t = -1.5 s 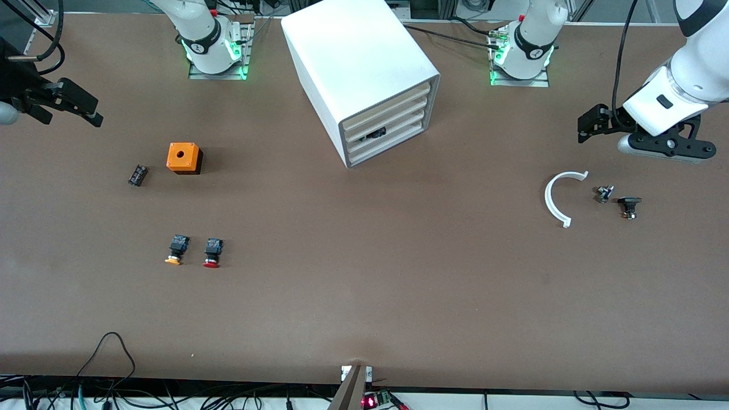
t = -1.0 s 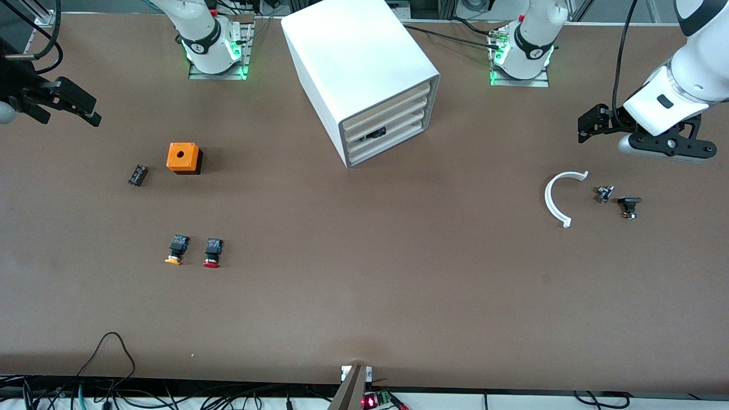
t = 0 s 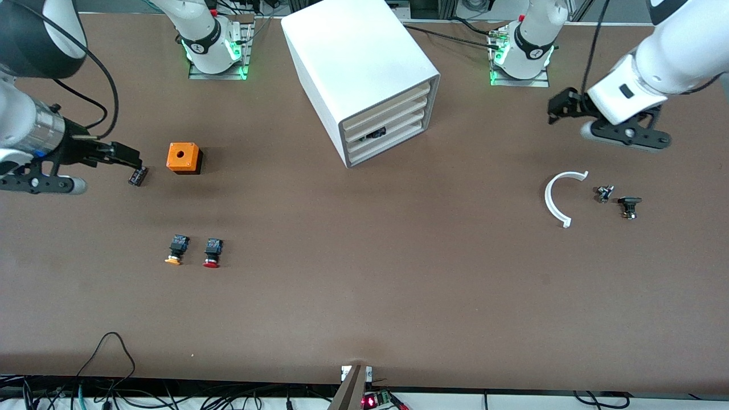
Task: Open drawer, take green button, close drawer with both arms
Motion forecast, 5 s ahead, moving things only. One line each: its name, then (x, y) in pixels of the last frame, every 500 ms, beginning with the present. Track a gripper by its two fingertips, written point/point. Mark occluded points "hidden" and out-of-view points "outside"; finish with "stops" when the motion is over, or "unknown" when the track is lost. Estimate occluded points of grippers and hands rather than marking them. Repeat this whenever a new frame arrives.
white bottom drawer: (367, 113) (367, 113) (367, 113) (367, 113) (367, 113) (367, 113) (367, 113) (368, 114) (378, 124) (394, 145) (398, 152)
green push button: (374, 134) (374, 134) (374, 134) (374, 134) (374, 134) (374, 134) (374, 134) (375, 137) (384, 151) (398, 177) (401, 185)
robot's left gripper: (552, 122)/(595, 130) (488, 105)/(518, 120) (450, 142)/(465, 158) (437, 139)/(444, 157) (419, 135)/(422, 150) (403, 126)/(405, 137) (399, 120)/(400, 129) (397, 121)/(397, 123) (408, 139)/(409, 141) (426, 167)/(426, 168) (432, 179)/(434, 184)
robot's right gripper: (97, 162)/(137, 165) (133, 187)/(172, 188) (180, 199)/(216, 204) (234, 204)/(269, 215) (254, 213)/(285, 231) (271, 220)/(298, 243) (279, 225)/(303, 250) (292, 225)/(312, 253) (308, 228)/(323, 259) (352, 205)/(371, 233) (388, 181)/(410, 204)

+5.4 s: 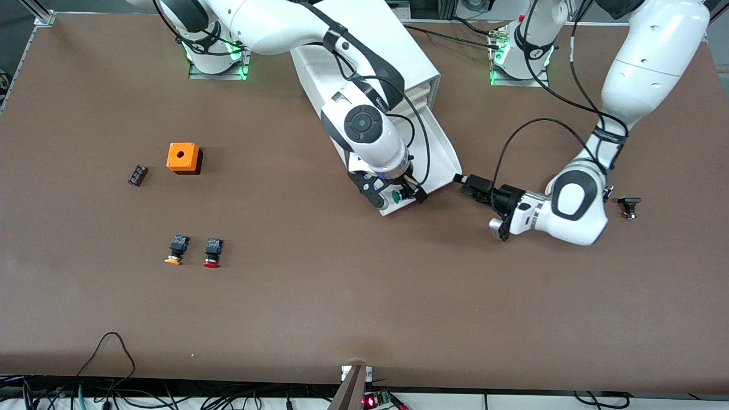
white bottom drawer: (401, 157) (402, 158) (404, 159) (404, 159) (404, 159) (404, 159) (404, 159) (404, 159) (404, 159) (400, 155) (386, 136)
green push button: (403, 192) (403, 194) (407, 197) (405, 197) (355, 215) (293, 237) (256, 251) stops
robot's left gripper: (454, 178)/(460, 188) (484, 178)/(499, 187) (499, 177)/(525, 182) (524, 175)/(561, 182) (533, 187)/(572, 193) (498, 208)/(535, 202) (458, 225)/(488, 212) (439, 217)/(465, 201) (428, 212)/(454, 198) (417, 202)/(443, 188) (398, 184)/(425, 174)
robot's right gripper: (398, 175)/(419, 197) (401, 182)/(420, 203) (408, 189)/(417, 199) (408, 187)/(417, 197) (346, 208)/(359, 215) (273, 236)/(288, 236) (246, 245)/(260, 244) (242, 248)/(255, 247) (237, 250)/(255, 249) (179, 255)/(210, 256) (123, 222)/(160, 223)

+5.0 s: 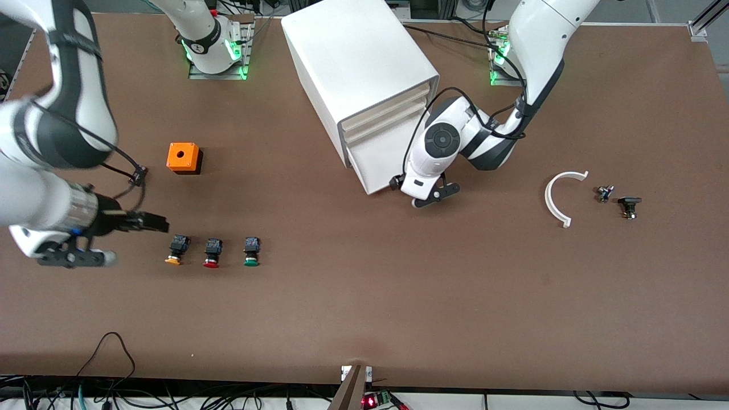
white bottom drawer: (387, 138) (377, 122) (370, 116) stops
robot's left gripper: (399, 186)/(426, 175) (389, 168)/(415, 158) (383, 158)/(410, 148) (382, 147)/(409, 137) (381, 143)/(407, 133) (382, 149)/(408, 138) (410, 164)/(440, 155) (448, 174)/(482, 170) (480, 181)/(520, 182) (555, 182)/(597, 190) (586, 158)/(629, 169)
robot's right gripper: (129, 227)/(165, 228) (78, 180)/(120, 181) (67, 130)/(111, 132) (76, 127)/(121, 128) (65, 133)/(112, 134) (70, 135)/(117, 135) (65, 139)/(113, 140) stops

